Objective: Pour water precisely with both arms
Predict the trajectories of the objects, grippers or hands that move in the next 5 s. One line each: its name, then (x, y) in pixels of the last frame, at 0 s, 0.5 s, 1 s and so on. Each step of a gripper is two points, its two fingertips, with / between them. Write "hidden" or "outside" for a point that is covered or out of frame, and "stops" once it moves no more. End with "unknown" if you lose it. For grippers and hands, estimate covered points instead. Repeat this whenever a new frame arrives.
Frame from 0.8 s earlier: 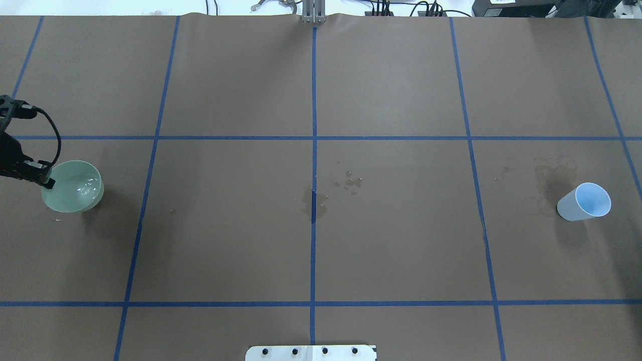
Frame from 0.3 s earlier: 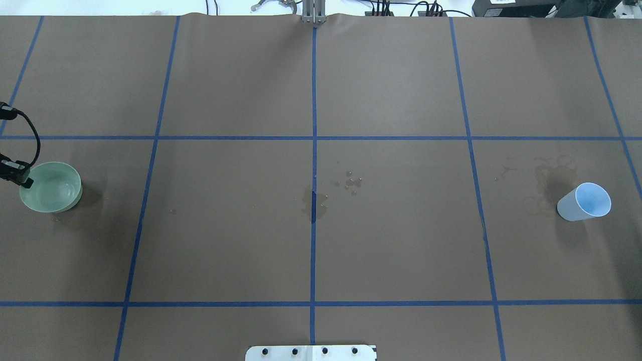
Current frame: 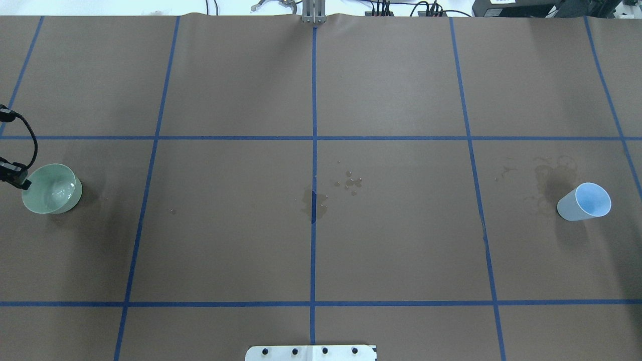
robot's left gripper: (18, 183)/(26, 184) outside/(6, 154) outside outside outside outside outside outside outside outside outside

